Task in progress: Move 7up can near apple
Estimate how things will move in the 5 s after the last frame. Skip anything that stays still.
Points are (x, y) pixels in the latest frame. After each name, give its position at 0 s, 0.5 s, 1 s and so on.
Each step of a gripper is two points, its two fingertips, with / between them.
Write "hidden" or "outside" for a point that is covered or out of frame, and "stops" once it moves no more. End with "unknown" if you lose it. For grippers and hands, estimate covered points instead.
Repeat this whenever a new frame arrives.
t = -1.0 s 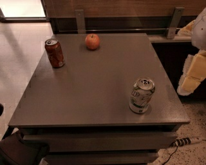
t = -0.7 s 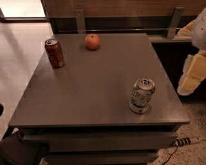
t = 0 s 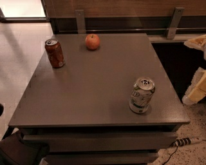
white and green 7up can: (142, 95) (142, 95) (142, 95) (142, 95) (142, 95) (142, 95) (142, 95) (141, 96) (140, 97) (141, 94) (146, 82)
robot gripper with yellow fingers: (185, 102)/(185, 43) (191, 114)/(192, 57) (186, 123)/(187, 67) (176, 116)/(178, 61) (166, 117)/(171, 66) (154, 113)/(161, 72) (143, 109)/(151, 78) (135, 106)/(144, 83) (134, 103)/(143, 84) (135, 99)/(144, 81) (142, 86)/(149, 70)

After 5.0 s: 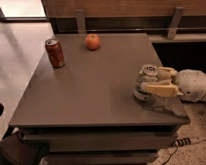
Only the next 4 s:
white and green 7up can: (146, 82) (151, 65) (150, 46) (140, 30) (128, 28) (119, 33) (113, 39) stops
robot gripper with yellow fingers: (142, 86)/(149, 70) (146, 67)/(153, 54) (145, 46)/(151, 36) (135, 30)/(141, 21) (123, 28)/(128, 20) (113, 32)/(118, 25) (107, 38)/(112, 31) stops

